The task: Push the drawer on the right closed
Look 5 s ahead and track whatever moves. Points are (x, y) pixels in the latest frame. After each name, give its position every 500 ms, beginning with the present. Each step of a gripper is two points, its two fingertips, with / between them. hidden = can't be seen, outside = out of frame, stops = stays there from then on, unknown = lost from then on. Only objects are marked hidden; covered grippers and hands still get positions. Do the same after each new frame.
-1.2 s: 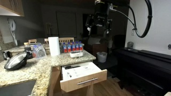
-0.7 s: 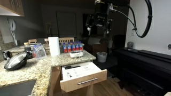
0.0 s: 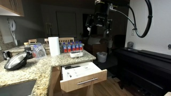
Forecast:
black two-finger gripper: (89, 35)/(104, 37) (90, 37)/(105, 39) (92, 50)/(107, 51) (92, 63)/(106, 64) (91, 64)/(104, 68) (92, 68)/(105, 72) (92, 79)/(105, 83) (90, 83)/(101, 88) (90, 83)/(101, 89) (89, 85)/(99, 91) (87, 87)/(96, 92)

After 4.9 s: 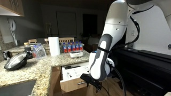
wooden drawer with metal handle: (82, 75) (81, 74) (79, 71) (78, 69) (77, 67) (76, 66) stops
black two-finger gripper: (87, 87)/(96, 93) (84, 84)/(92, 89) (82, 78)/(89, 83) (79, 73)/(87, 78) (77, 70)/(84, 74) (74, 68)/(81, 72) (74, 68)/(82, 71) (77, 70)/(86, 72) (81, 71)/(92, 72) (93, 65)/(103, 64) (101, 59)/(110, 57)

